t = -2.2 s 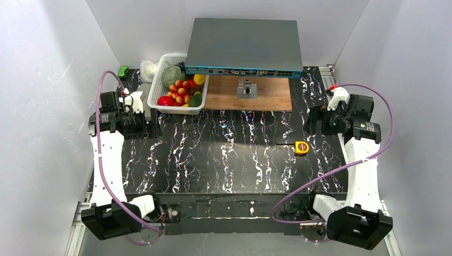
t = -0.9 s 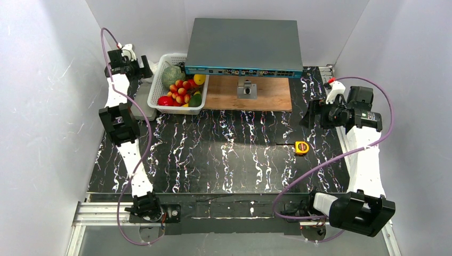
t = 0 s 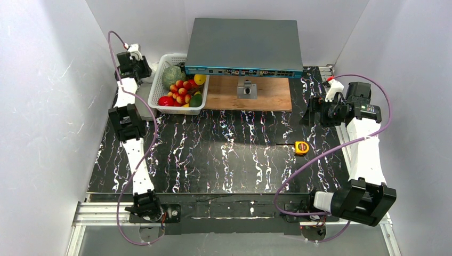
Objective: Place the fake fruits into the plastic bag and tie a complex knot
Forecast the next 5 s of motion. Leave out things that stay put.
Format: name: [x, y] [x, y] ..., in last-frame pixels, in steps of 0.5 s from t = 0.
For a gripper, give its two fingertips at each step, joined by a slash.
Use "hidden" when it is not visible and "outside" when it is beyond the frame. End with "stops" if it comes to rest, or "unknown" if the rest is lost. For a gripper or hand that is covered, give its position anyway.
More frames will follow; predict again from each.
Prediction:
translucent plastic bag with lemon print: [148, 71] [131, 57] [166, 94] [213, 156] [217, 159] [224, 158] [232, 156] [234, 163] [239, 164] [233, 156] [226, 143]
robot's left gripper: [147, 71]/[150, 70] [124, 54]/[125, 54] [167, 102]/[167, 102] [201, 152]/[201, 152] [208, 155]/[208, 155] [203, 155]/[203, 155] [182, 138]/[187, 139] [207, 145]/[210, 169] [216, 161]/[216, 162] [207, 162]/[207, 162] [215, 156]/[216, 156]
robot's right gripper: [300, 122]/[318, 121] [301, 119]/[320, 113] [290, 151]/[306, 139] [274, 165]/[284, 148] [233, 167]/[238, 143] [236, 156]/[236, 156] [254, 159]/[254, 159] [253, 163]/[253, 163] [254, 161]/[254, 161] [259, 162]/[268, 146] [251, 162]/[259, 147]

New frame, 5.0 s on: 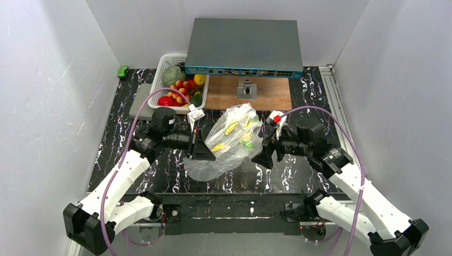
translucent plastic bag with lemon print: [226, 143] [227, 147] [227, 148] [225, 151] [230, 157] [239, 163] [241, 161] [240, 161] [240, 157] [235, 160] [233, 171]
robot's left gripper: [216, 157]/[216, 158] [216, 163]/[216, 163] [211, 156]/[212, 156] [195, 153]/[195, 154] [194, 146]/[199, 166] [197, 178]/[197, 193] [181, 177]/[182, 180] [210, 168]/[211, 186] [193, 159]/[193, 160] [193, 168]/[193, 169] [195, 167]/[194, 168]
robot's right gripper: [252, 158]/[261, 143] [257, 164]/[265, 146] [262, 162]/[262, 162] [275, 159]/[275, 159] [269, 161]/[269, 161] [270, 160]/[270, 160] [281, 154]/[281, 154] [276, 154]/[276, 154] [276, 174]/[282, 156] [264, 156]/[272, 140] [259, 165]/[266, 151]

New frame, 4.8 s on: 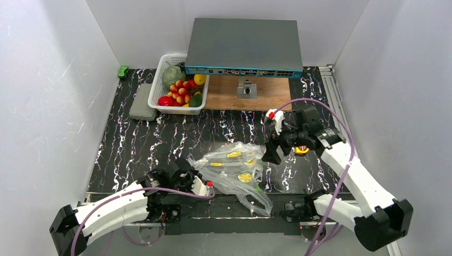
translucent plastic bag with lemon print: [232, 172] [234, 170] [236, 168] [234, 168] [222, 171] [209, 174] [214, 172] [218, 166] [222, 159] [222, 157] [223, 156]
robot's left gripper: [193, 168]/[193, 168] [195, 167]/[195, 167] [195, 157]/[193, 173] [213, 142]/[217, 170] [233, 148]/[234, 150] [207, 161]/[207, 161] [211, 158]/[211, 159] [198, 161]/[198, 162] [194, 180]/[193, 182] [201, 179]/[194, 199] [214, 187]/[206, 200]
robot's right gripper: [262, 158]/[270, 144] [255, 163]/[263, 149] [257, 153]/[257, 153] [257, 151]/[257, 151] [252, 150]/[252, 150] [260, 159]/[268, 140] [241, 154]/[245, 142] [270, 132]/[270, 132] [278, 140]/[278, 140] [274, 148]/[274, 148] [274, 145]/[274, 145]

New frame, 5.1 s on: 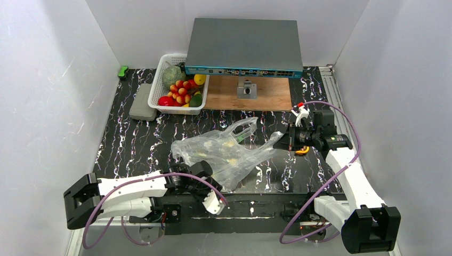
translucent plastic bag with lemon print: [223, 156] [224, 157] [227, 159] [228, 157] [225, 163] [231, 165] [242, 153] [244, 141] [247, 139] [244, 148] [245, 153]
robot's left gripper: [215, 186]/[209, 195] [213, 191]/[212, 192] [214, 193]/[213, 194] [229, 171]/[229, 172] [240, 163]/[240, 164] [223, 122]/[226, 138] [189, 131]/[196, 143] [198, 128]/[203, 135] [191, 128]/[191, 129] [192, 138]/[193, 138] [189, 153]/[199, 145]
robot's right gripper: [274, 145]/[274, 145] [276, 144]/[276, 144] [280, 141]/[280, 141] [280, 146]/[291, 129] [250, 171]/[249, 147] [247, 154]/[247, 154] [261, 133]/[261, 133] [260, 130]/[260, 130] [285, 112]/[285, 112] [275, 125]/[275, 125] [266, 124]/[276, 131]

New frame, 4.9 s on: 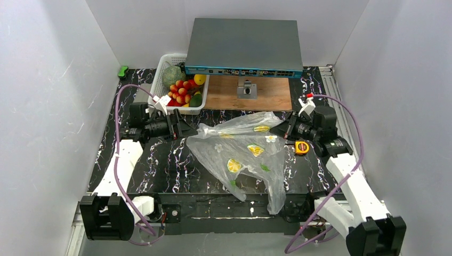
translucent plastic bag with lemon print: [244, 152] [247, 154] [248, 153] [246, 152] [245, 146] [257, 137] [257, 139] [259, 138] [256, 127] [252, 127] [252, 144]
robot's left gripper: [187, 135]/[197, 132] [190, 161]/[199, 151] [207, 169]/[217, 160] [223, 163]/[232, 156] [217, 155]/[217, 154] [196, 160]/[200, 156] [213, 157]/[226, 168] [216, 161]/[233, 167] [211, 157]/[212, 157] [218, 158]/[218, 158] [228, 146]/[228, 146]
robot's right gripper: [271, 129]/[271, 129] [278, 130]/[291, 139] [276, 161]/[289, 173] [264, 162]/[275, 172] [275, 153]/[275, 153] [291, 147]/[291, 147] [283, 146]/[296, 158] [269, 169]/[283, 180] [283, 147]/[283, 147] [284, 140]/[300, 142] [265, 136]/[267, 133]

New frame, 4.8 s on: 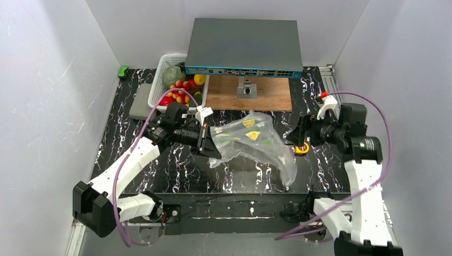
translucent plastic bag with lemon print: [252, 142] [251, 147] [240, 146] [234, 151] [231, 151] [228, 147] [230, 146] [232, 144] [241, 145] [240, 153] [244, 161]
robot's left gripper: [221, 157]/[222, 156] [229, 144]/[229, 144] [229, 140]/[229, 139] [194, 123]/[194, 123] [188, 151]/[188, 151] [197, 145]/[197, 144] [197, 137]/[198, 137] [195, 138]/[195, 138] [193, 136]/[193, 135] [178, 120]/[188, 124] [212, 128]/[212, 138]
robot's right gripper: [287, 137]/[304, 133] [250, 139]/[250, 138] [246, 137]/[246, 137] [276, 157]/[284, 137] [273, 166]/[275, 144] [261, 171]/[261, 163] [267, 195]/[264, 177] [270, 148]/[283, 130] [265, 148]/[266, 147] [260, 151]/[260, 151] [257, 148]/[257, 148]

